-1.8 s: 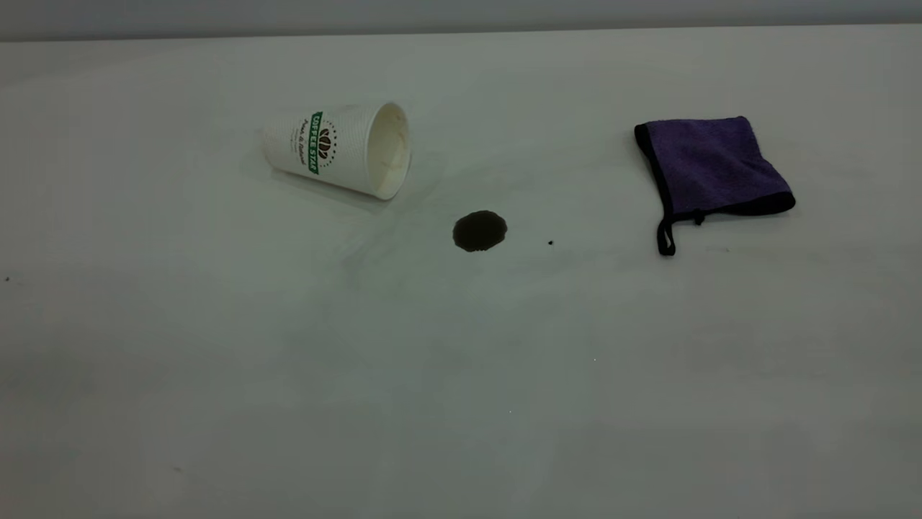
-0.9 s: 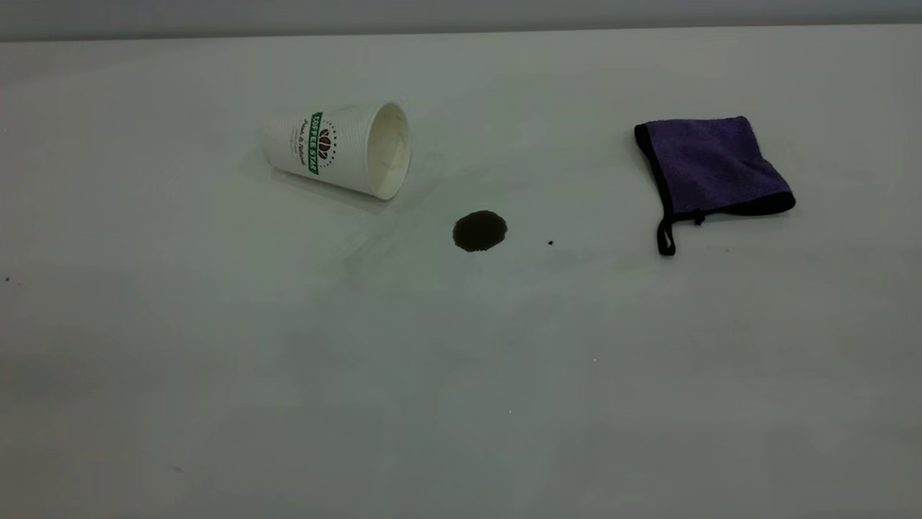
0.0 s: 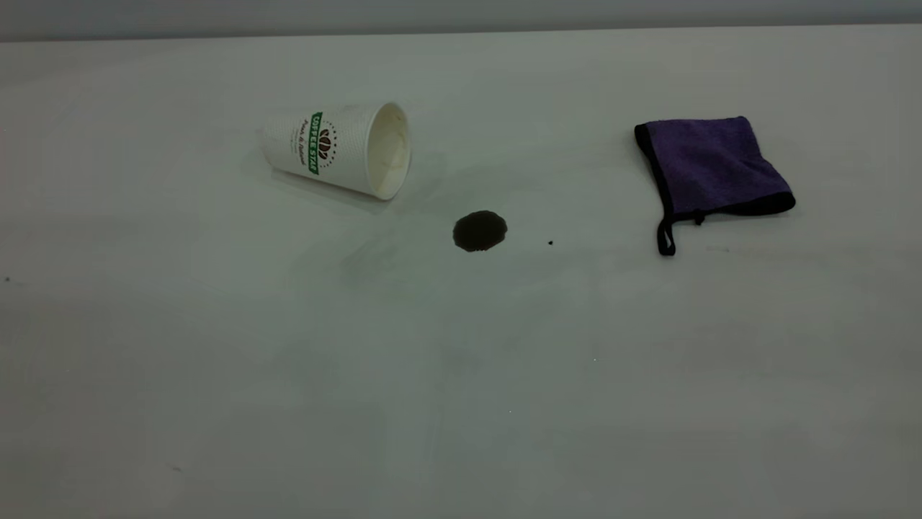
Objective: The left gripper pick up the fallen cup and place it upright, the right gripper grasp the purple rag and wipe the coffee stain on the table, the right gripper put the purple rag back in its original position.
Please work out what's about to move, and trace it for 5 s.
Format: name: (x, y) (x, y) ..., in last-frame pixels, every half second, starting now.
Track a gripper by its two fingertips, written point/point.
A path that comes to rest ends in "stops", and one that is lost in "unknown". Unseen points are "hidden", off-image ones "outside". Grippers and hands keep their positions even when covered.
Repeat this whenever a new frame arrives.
white paper cup: (340, 150) (340, 150) (340, 150) (340, 150) (340, 150) (334, 132) (317, 84) (300, 35) (317, 81) (329, 97) (330, 97)
robot's left gripper: outside outside outside outside/(364, 55) (345, 72)/(396, 131) (330, 98)/(354, 130) outside outside (285, 58)/(287, 58) (291, 71)/(312, 74) outside

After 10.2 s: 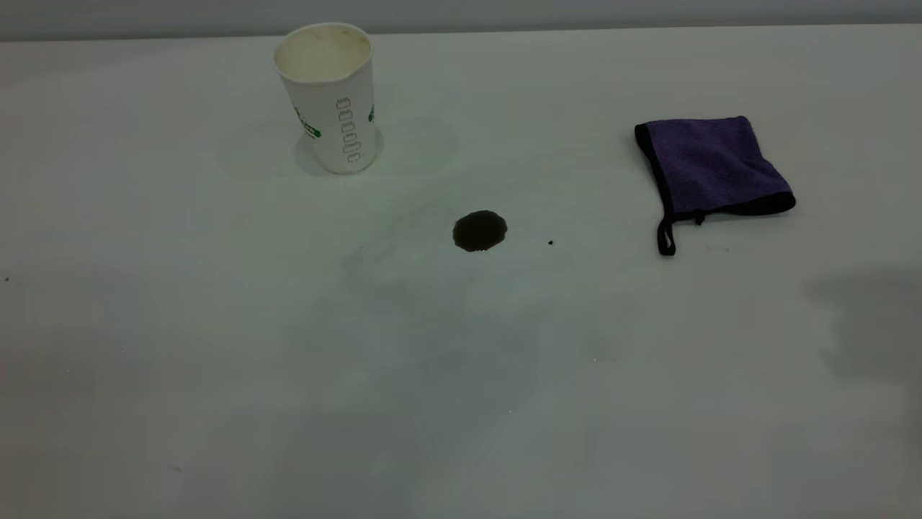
purple rag with black trim: (712, 170) (712, 170) (712, 170) (713, 170) (630, 172) (526, 174) (427, 221) (472, 219) (492, 212) (507, 213) (611, 196)
robot's right gripper: outside (838, 65)/(921, 41) (721, 130)/(786, 111) (697, 164)/(750, 148) (707, 162)/(711, 160) (550, 138)/(554, 136) (413, 193)/(417, 191) (462, 230)/(465, 227) (583, 191)/(588, 189) (451, 187)/(456, 185) (667, 157)/(673, 156)

